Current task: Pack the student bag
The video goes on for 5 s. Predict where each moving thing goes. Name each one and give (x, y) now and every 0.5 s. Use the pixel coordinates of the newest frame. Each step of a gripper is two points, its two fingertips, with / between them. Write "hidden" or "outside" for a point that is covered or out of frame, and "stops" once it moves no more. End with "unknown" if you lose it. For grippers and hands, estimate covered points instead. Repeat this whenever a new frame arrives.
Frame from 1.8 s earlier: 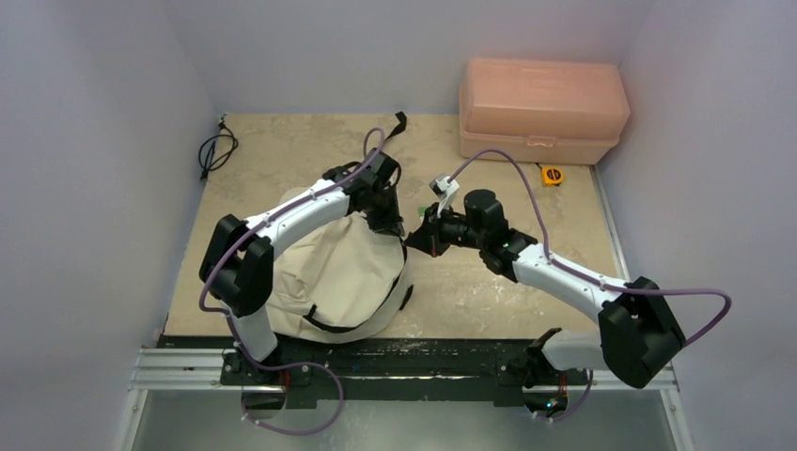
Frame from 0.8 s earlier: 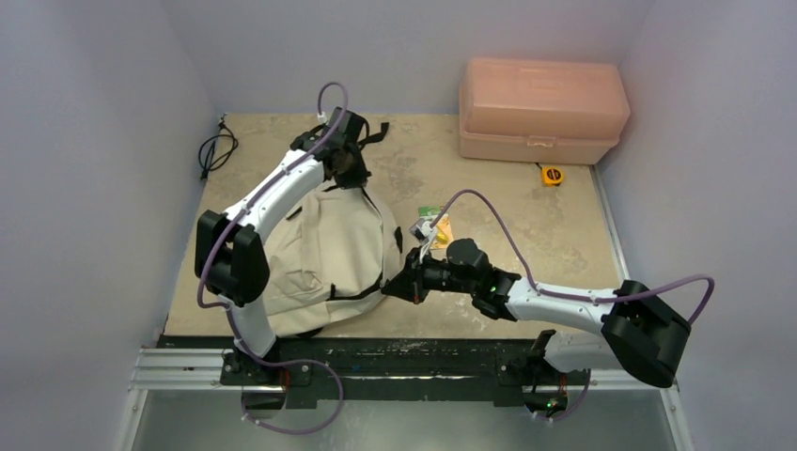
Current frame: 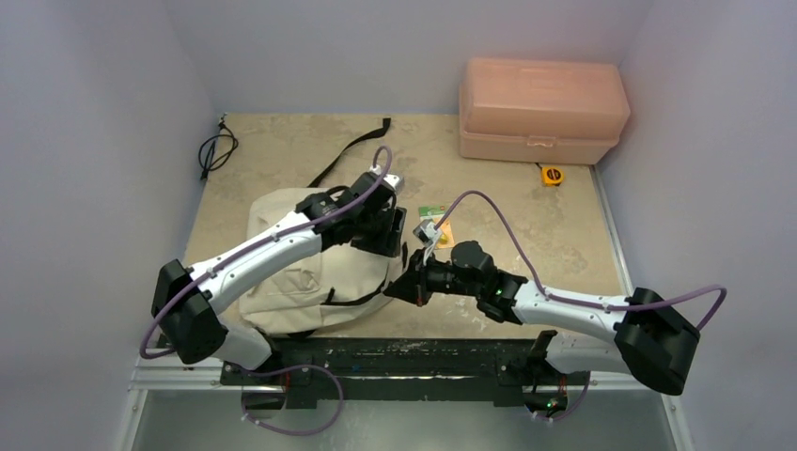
robot's left gripper: (379, 245)/(398, 250) (389, 253)/(391, 254) (389, 232)/(391, 233) (384, 222)/(385, 223) (383, 219)/(384, 219) (366, 219)/(367, 220) (372, 204)/(395, 211) (343, 256)/(368, 263) (354, 276)/(371, 280) (344, 265)/(365, 267) (353, 275)/(374, 279)
robot's right gripper: (385, 292)/(385, 291) (387, 292)/(387, 292) (372, 293)/(372, 292) (346, 297)/(346, 296) (362, 300)/(362, 300) (328, 302)/(329, 301) (368, 340)/(384, 312) (367, 276)/(388, 269) (375, 276)/(390, 275) (377, 264)/(378, 264) (376, 267)/(376, 267)

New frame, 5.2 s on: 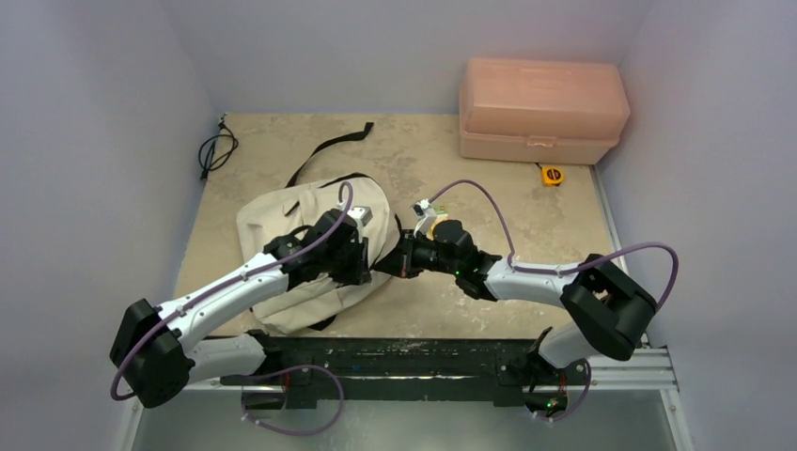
robot's left gripper: (364, 277)/(370, 278) (353, 274)/(363, 276) (363, 277)/(366, 278) (361, 273)/(362, 274) (371, 303)/(381, 303) (345, 271)/(367, 274) (364, 283)/(376, 286) (367, 285)/(368, 285) (362, 286)/(363, 287) (345, 287)/(346, 287) (317, 297)/(335, 295)
robot's right gripper: (375, 267)/(375, 267) (376, 267)/(376, 267) (376, 270)/(377, 270) (382, 283)/(383, 282) (374, 280)/(388, 284) (375, 284)/(376, 284) (375, 284)/(376, 284) (373, 282)/(379, 284) (374, 277)/(377, 278) (378, 274)/(378, 274) (380, 270)/(386, 270)

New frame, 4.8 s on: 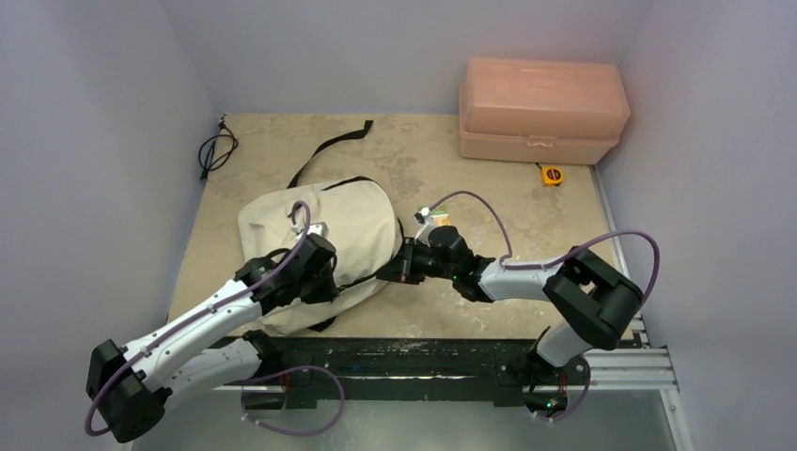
beige backpack with black straps: (319, 254) (318, 250) (320, 250) (329, 250) (334, 251) stops
robot's left gripper: (332, 293)/(336, 293) (298, 279)/(326, 272) (276, 269)/(305, 255) (296, 259)/(312, 252) (293, 236)/(316, 228) (340, 203)/(352, 198) (347, 210)/(358, 204) (348, 216)/(355, 212) (344, 203)/(345, 203) (336, 218)/(337, 218) (330, 222)/(332, 222)
robot's right gripper: (379, 274)/(379, 274) (374, 253)/(394, 248) (372, 218)/(396, 214) (393, 241)/(393, 241) (381, 291)/(387, 289) (385, 247)/(400, 243) (382, 254)/(394, 251) (383, 257)/(394, 254) (382, 256)/(392, 254) (378, 248)/(392, 248) (356, 212)/(378, 216)

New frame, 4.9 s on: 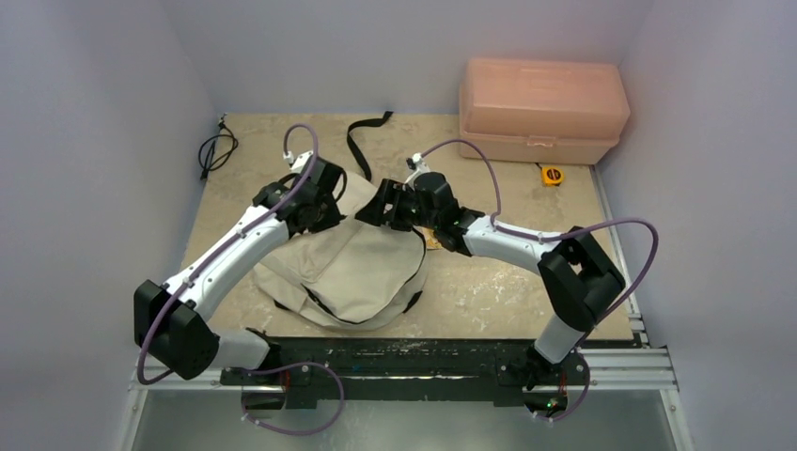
robot's left gripper: (331, 221)/(332, 221) (323, 232)/(324, 231) (321, 250)/(322, 249) (289, 283)/(290, 282) (312, 228)/(338, 221) (332, 213)/(348, 211) (321, 225)/(322, 225) (286, 257)/(287, 257) (296, 272)/(300, 270) (300, 275)/(315, 270) (298, 273)/(319, 268)
robot's right gripper: (357, 215)/(378, 219) (362, 207)/(374, 211) (366, 209)/(366, 209) (368, 208)/(368, 208) (366, 211)/(366, 211) (366, 212)/(366, 212) (366, 215)/(367, 215) (366, 217)/(367, 217) (356, 218)/(372, 217) (321, 223)/(353, 223) (339, 240)/(362, 240)

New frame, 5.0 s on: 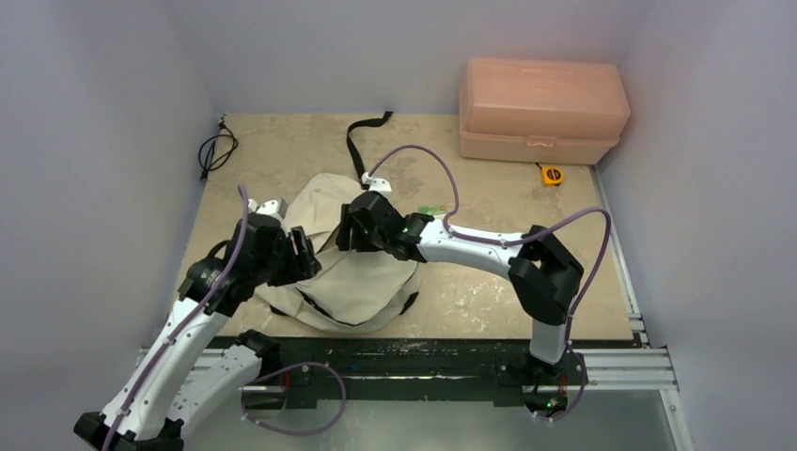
yellow and green blister pack: (435, 227) (435, 227) (435, 227) (435, 227) (435, 227) (435, 227) (435, 226) (440, 218) (417, 205) (366, 233) (343, 238)
robot's left gripper: (298, 270)/(319, 266) (310, 221)/(342, 224) (319, 218)/(341, 226) (324, 222)/(325, 222) stops
robot's right gripper: (338, 241)/(361, 241) (343, 243)/(346, 242) (349, 242)/(351, 242) (351, 236)/(360, 235) (411, 209)/(430, 207) (427, 236)/(446, 231) (432, 232)/(444, 228) (437, 228)/(446, 225) (407, 217)/(415, 213) (355, 247)/(362, 241) (347, 245)/(354, 240)

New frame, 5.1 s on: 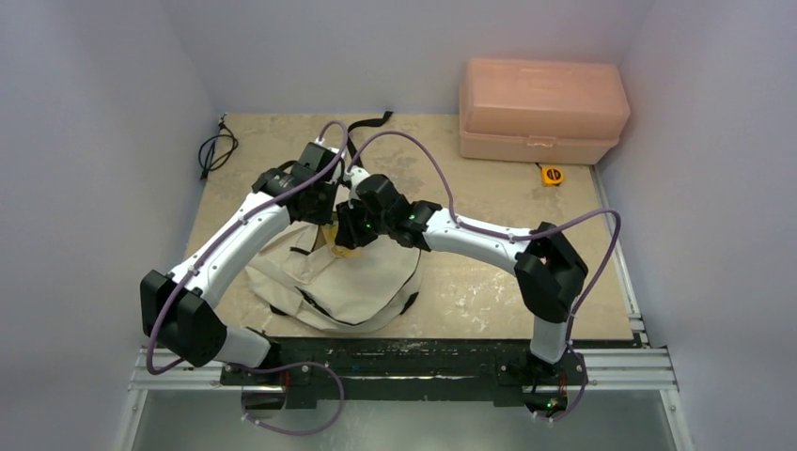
robot's right gripper: (339, 240)/(347, 235) (331, 240)/(348, 235) (347, 239)/(371, 236) (342, 243)/(357, 243) (350, 247)/(352, 247) (351, 243)/(351, 243) (354, 230)/(354, 230) (350, 223)/(351, 223) (341, 217)/(341, 218) (336, 221)/(337, 221) (344, 222)/(354, 224)

